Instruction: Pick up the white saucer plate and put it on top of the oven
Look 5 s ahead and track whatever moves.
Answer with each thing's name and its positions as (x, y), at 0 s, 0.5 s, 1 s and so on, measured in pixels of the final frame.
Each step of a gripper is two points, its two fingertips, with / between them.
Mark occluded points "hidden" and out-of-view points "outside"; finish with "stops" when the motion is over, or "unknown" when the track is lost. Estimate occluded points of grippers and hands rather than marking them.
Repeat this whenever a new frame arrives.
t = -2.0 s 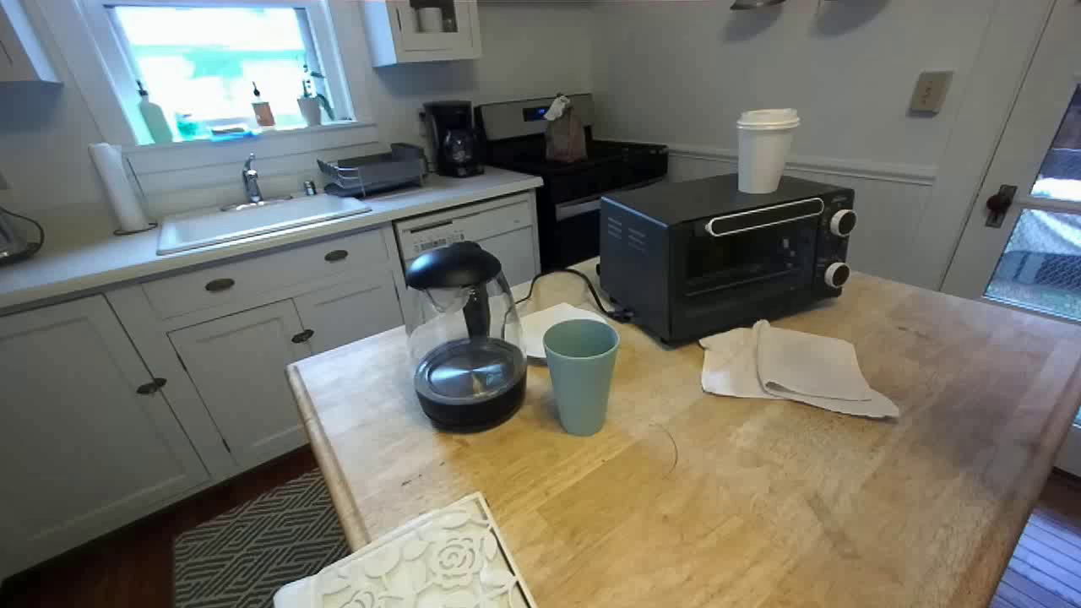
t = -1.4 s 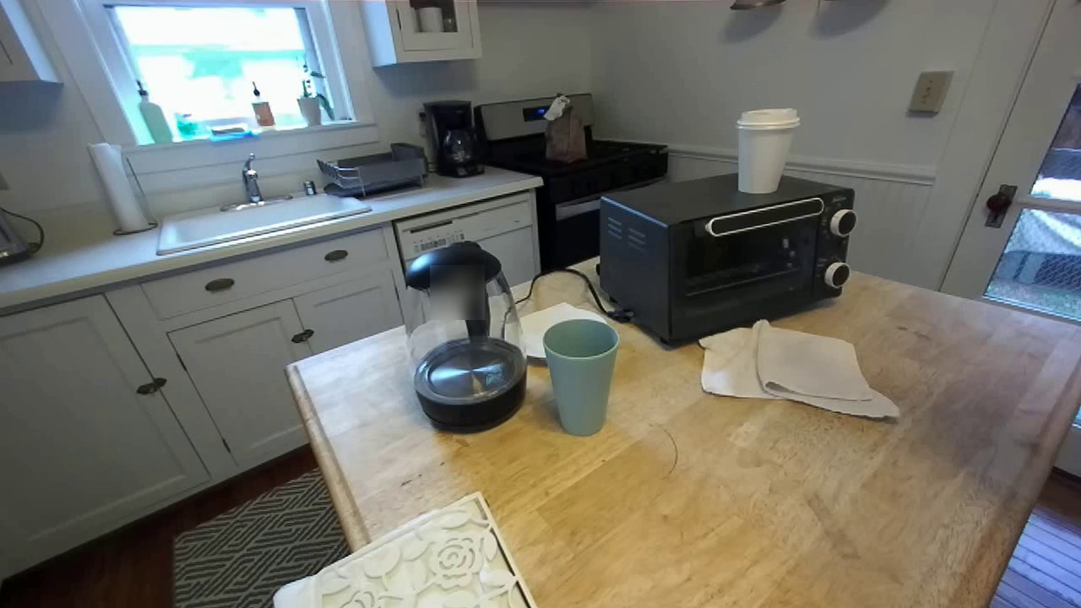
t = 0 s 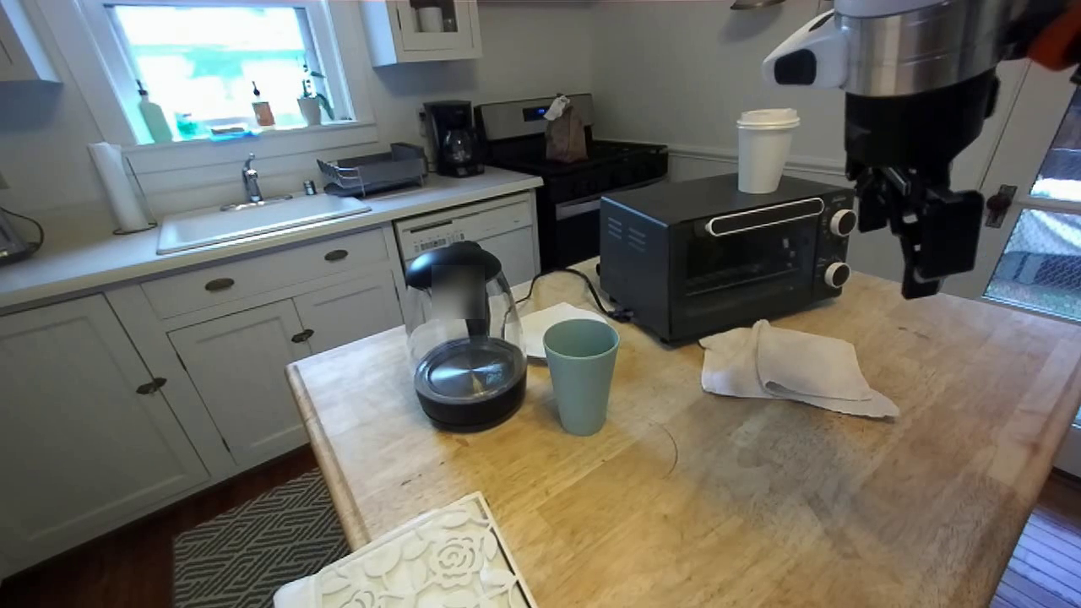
gripper: (869, 227)/(911, 288) (764, 244)/(801, 303) (738, 271)/(775, 325) (698, 269)/(741, 324) (692, 243)/(730, 296) (670, 248)/(710, 302) (634, 247)/(669, 304) (631, 255)/(664, 313) (603, 268)/(630, 327) (597, 298)/(622, 353) (598, 298)/(622, 354)

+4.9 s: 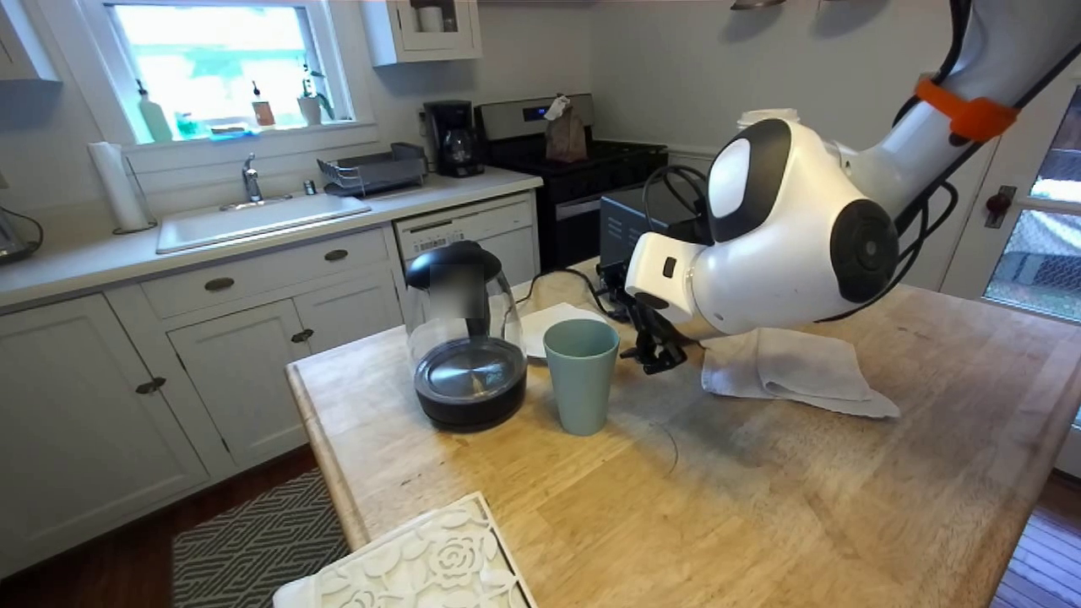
white saucer plate: (562, 331) (562, 331) (562, 331) (562, 331) (558, 329) (556, 328) (556, 328) (552, 324) (559, 317) (561, 293) (559, 259)
gripper: (598, 298)/(622, 354) (596, 296)/(620, 352) (587, 294)/(609, 348) (575, 318)/(596, 364) (548, 325)/(563, 355) (573, 334)/(586, 358) (576, 345)/(578, 349) (566, 338)/(568, 342) (573, 330)/(575, 333) (584, 311)/(586, 314) (589, 284)/(591, 288)

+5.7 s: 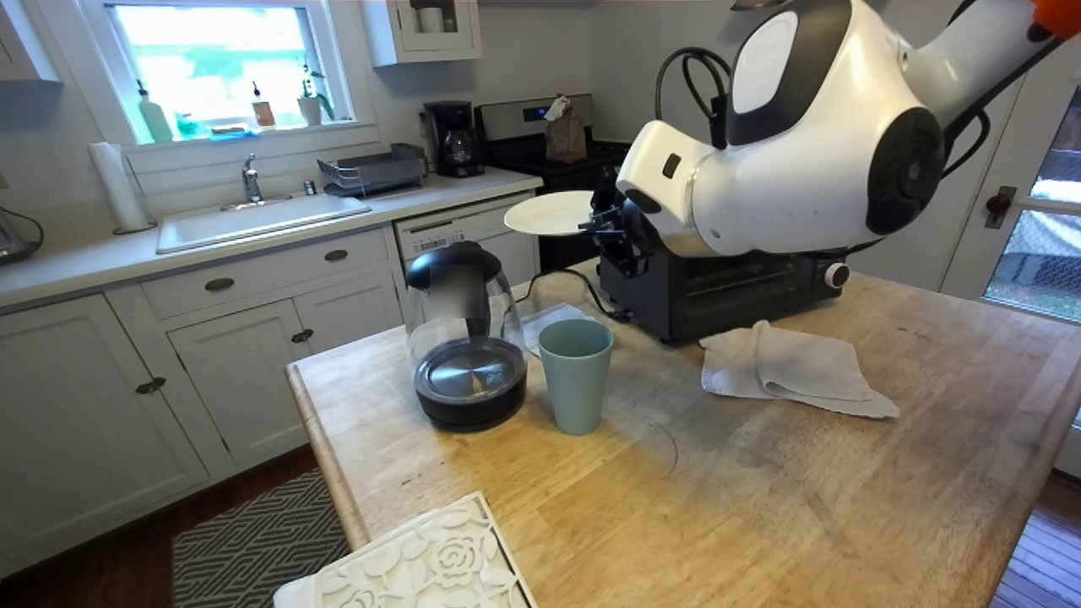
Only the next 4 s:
white saucer plate: (556, 213) (599, 194) (642, 176) (683, 159) (691, 165) (698, 170) (697, 176) (691, 183) (686, 189)
gripper: (582, 228)/(584, 232) (628, 188)/(628, 193) (673, 174)/(673, 179) (709, 174)/(709, 178) (725, 184)/(725, 189) (728, 187)/(728, 191) (712, 190)/(712, 194) (699, 184)/(699, 199) (705, 163)/(708, 210)

